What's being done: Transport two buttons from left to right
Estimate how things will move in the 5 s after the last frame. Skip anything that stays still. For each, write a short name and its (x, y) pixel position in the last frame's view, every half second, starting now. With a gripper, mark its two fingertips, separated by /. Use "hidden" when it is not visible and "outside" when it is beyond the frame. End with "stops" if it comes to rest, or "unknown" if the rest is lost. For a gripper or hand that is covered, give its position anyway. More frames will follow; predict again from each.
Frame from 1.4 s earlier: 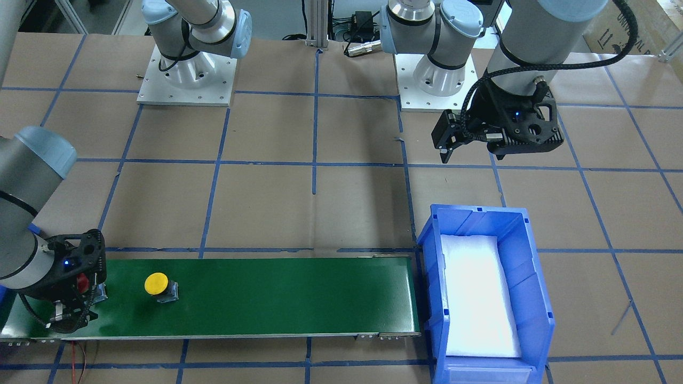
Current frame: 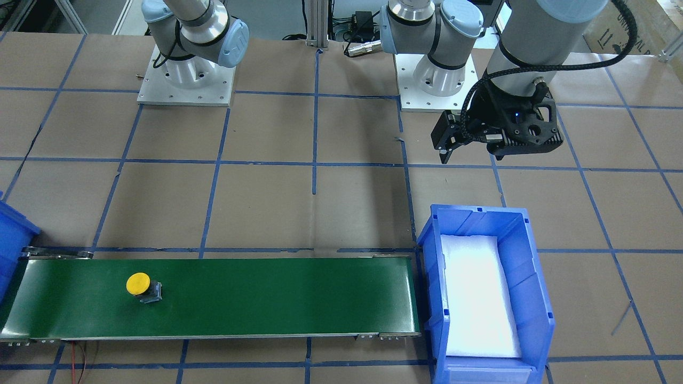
yellow push button: (143, 287) (137, 287) (131, 287) (124, 287) (118, 287) (111, 287) (104, 287) (98, 287) (92, 287) (87, 289) (82, 291)
robot's right gripper: outside outside outside outside outside outside outside (40, 268)/(26, 314) (81, 270)/(70, 314) (95, 272)/(87, 316) (88, 278)/(80, 320)

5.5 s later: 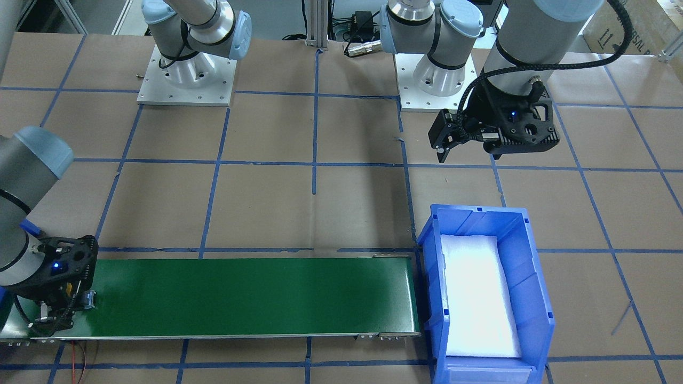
robot's right gripper: (87, 290)/(83, 311) (2, 272)/outside outside outside outside outside outside (22, 136)/outside (134, 124)/(77, 150) (194, 125)/(134, 137) (181, 134)/(120, 137)

